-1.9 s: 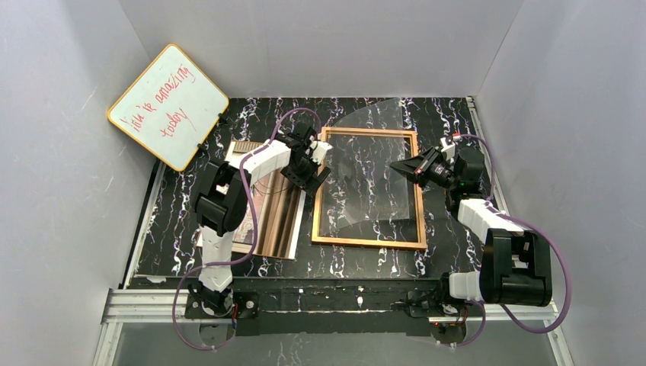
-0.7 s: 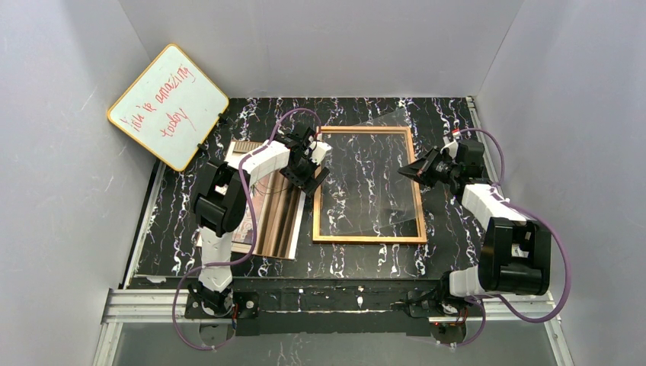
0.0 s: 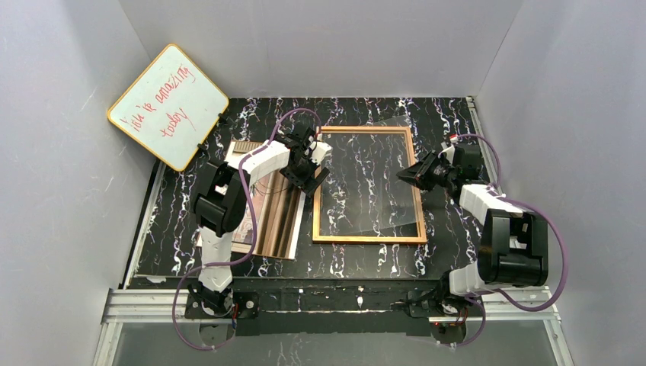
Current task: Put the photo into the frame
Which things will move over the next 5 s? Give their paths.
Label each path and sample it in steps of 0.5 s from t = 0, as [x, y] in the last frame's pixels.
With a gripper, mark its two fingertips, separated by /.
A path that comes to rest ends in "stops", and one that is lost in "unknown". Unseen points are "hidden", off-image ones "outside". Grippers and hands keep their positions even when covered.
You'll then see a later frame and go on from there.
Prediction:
robot's right gripper: [397, 173]/[398, 175] [394, 177]/[399, 184] [393, 171]/[408, 184] [393, 176]/[411, 188] stops

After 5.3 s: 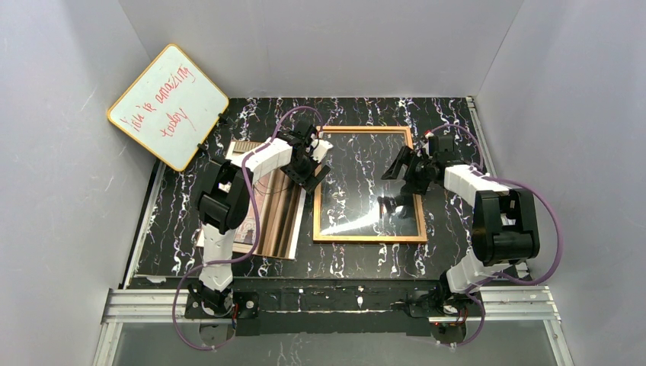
wooden picture frame: [368, 184] [368, 184] [368, 184] [366, 180] [357, 164] [350, 158] [353, 160] [350, 160] [346, 157] stops
clear plastic sheet: [367, 184] [367, 184] [367, 184] [366, 180] [357, 164] [350, 158] [353, 160] [350, 160] [346, 157] [342, 154] [340, 154]
robot's left gripper: [296, 181]/[313, 193] [295, 175]/[312, 186] [295, 175]/[312, 185] [296, 171]/[313, 182] [289, 170]/[306, 180] [295, 171]/[312, 182] [294, 171]/[313, 183] [306, 129]/[326, 144] [346, 154]/[363, 177] [337, 151]/[358, 175] [330, 159]/[337, 168]
robot's right gripper: [383, 176]/[402, 188] [394, 168]/[415, 182] [406, 184]/[426, 200] [399, 181]/[417, 196] [401, 144]/[408, 157] [368, 151]/[366, 165] [365, 144]/[365, 157] [363, 143]/[363, 157] [355, 129]/[354, 142] stops

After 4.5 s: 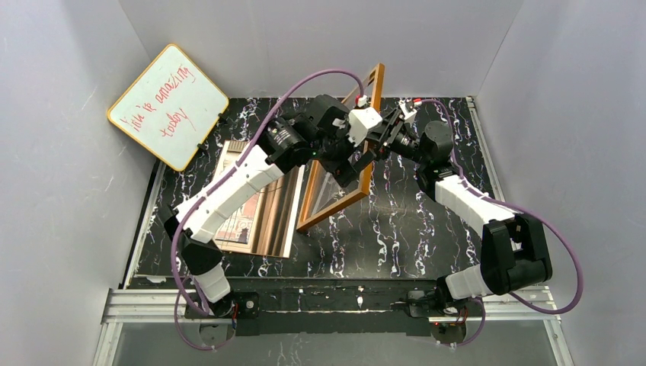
wooden picture frame: [342, 154] [346, 156] [352, 159] [358, 167] [355, 176] [361, 176] stops
clear plastic sheet: [342, 154] [340, 154] [339, 151] [339, 143] [329, 137] [324, 128] [323, 129] [315, 142] [319, 160] [333, 181] [334, 182]
robot's left gripper: [336, 151]/[357, 175] [330, 159]/[336, 167] [331, 156]/[331, 156] [330, 107]/[330, 107] [330, 111]/[330, 111] [319, 99]/[319, 99] [318, 97]/[318, 97] [321, 81]/[321, 81] [342, 179]/[342, 179] [349, 203]/[349, 203] [351, 204]/[351, 204]
robot's right gripper: [352, 129]/[351, 141] [352, 131]/[352, 142] [369, 148]/[370, 158] [382, 186]/[386, 190] [388, 195]/[393, 199] [400, 197]/[406, 199] [399, 187]/[425, 195] [392, 147]/[410, 164] [384, 159]/[392, 181] [366, 165]/[375, 187] [356, 176]/[364, 189]

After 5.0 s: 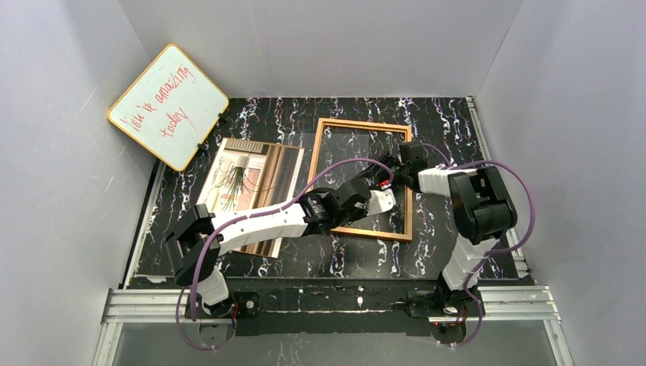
clear plastic sheet: [334, 182] [336, 185] [354, 181] [358, 176] stops
robot's left gripper: [351, 203]/[351, 203] [350, 190]/[361, 216] [297, 140]/[319, 157] [281, 148]/[302, 159] [284, 158]/[302, 168] [284, 162]/[302, 173] [282, 160]/[299, 170] [282, 159]/[298, 168] [285, 162]/[300, 171] stops
robot's right gripper: [357, 176]/[364, 189] [354, 171]/[354, 171] [377, 162]/[377, 162] [383, 159]/[383, 159] [393, 156]/[393, 156] [393, 147]/[393, 147] [394, 155]/[394, 155] [397, 157]/[397, 157] [398, 153]/[398, 153] [397, 152]/[397, 152] [396, 148]/[396, 148]

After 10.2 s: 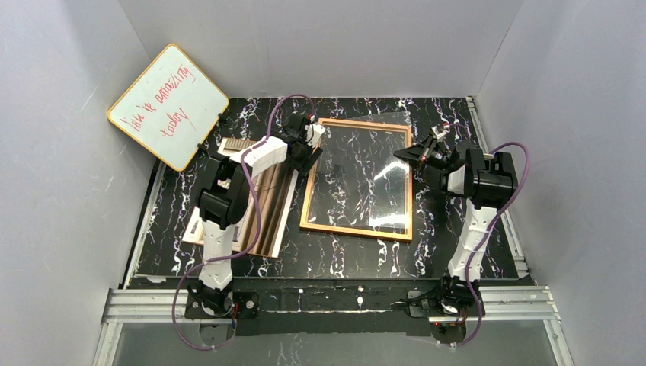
robot's right gripper: [395, 152]/[395, 152] [395, 150]/[395, 150] [395, 150]/[395, 150] [394, 152]/[394, 152] [395, 150]/[395, 150] [394, 158]/[394, 158] [394, 160]/[394, 160] [394, 164]/[394, 164] [393, 161]/[393, 161] [392, 148]/[392, 148] [391, 139]/[391, 139]

